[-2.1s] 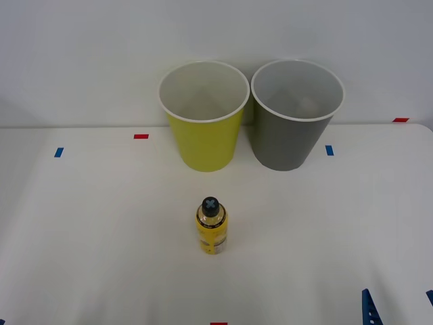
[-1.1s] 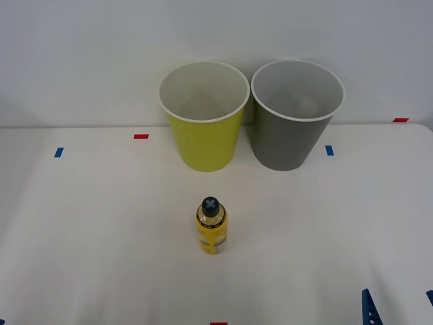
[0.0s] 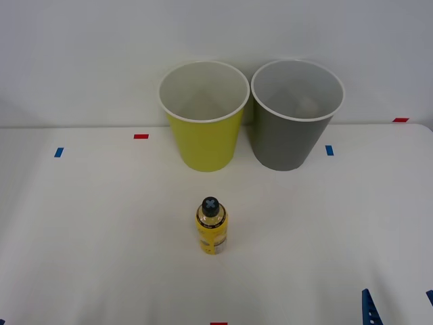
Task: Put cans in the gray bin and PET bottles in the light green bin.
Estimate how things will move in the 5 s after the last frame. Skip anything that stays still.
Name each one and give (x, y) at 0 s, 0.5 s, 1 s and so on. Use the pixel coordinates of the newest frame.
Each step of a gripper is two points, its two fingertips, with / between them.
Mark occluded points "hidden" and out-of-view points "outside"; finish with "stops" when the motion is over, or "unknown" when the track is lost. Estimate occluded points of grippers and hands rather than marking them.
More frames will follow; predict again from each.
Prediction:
robot's left gripper: outside/(5, 323) outside/(5, 323) outside/(5, 323) outside/(13, 324) (95, 314)/(50, 285) (131, 293)/(97, 254) (169, 273)/(141, 234) (187, 253)/(160, 215) (214, 249)/(187, 211) (232, 236)/(205, 200) (239, 231)/(215, 197)

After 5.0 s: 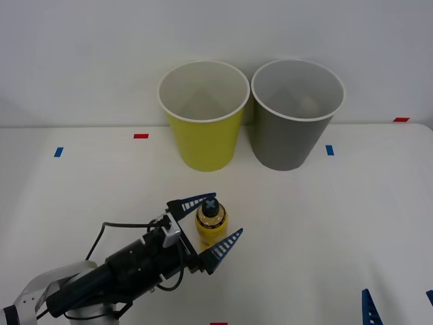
yellow PET bottle with black cap: (212, 227) (212, 226) (213, 225) (213, 207) (211, 183) (205, 153) (176, 115) (139, 80) (113, 42) (121, 0) (166, 1)
robot's left gripper: (239, 231)/(215, 197) (231, 218)/(225, 210) (230, 218)/(224, 210) (228, 204)/(222, 197) (230, 182)/(224, 174) (223, 153)/(217, 145) (210, 114)/(202, 106) (171, 70)/(161, 62) (136, 23)/(125, 16) outside outside

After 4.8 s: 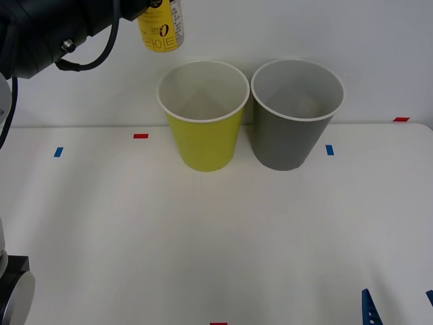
yellow PET bottle with black cap: (154, 0) (184, 1) (199, 14) (205, 22) (211, 102) (195, 126) (199, 134) (201, 136) stops
robot's left gripper: outside outside outside outside outside outside outside (198, 20)/outside (181, 89)/(126, 62) (162, 120)/(109, 97) (148, 160)/(90, 136)

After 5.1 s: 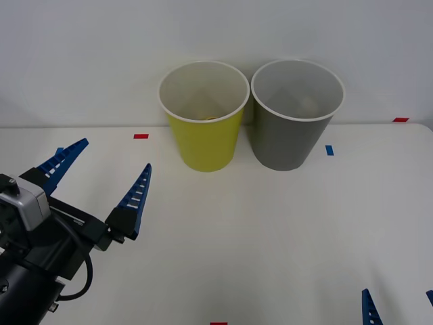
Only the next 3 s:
robot's left gripper: (145, 167)/(87, 143) (129, 208)/(75, 192) (121, 259)/(66, 245) (105, 295)/(44, 287) (101, 306)/(39, 299) stops

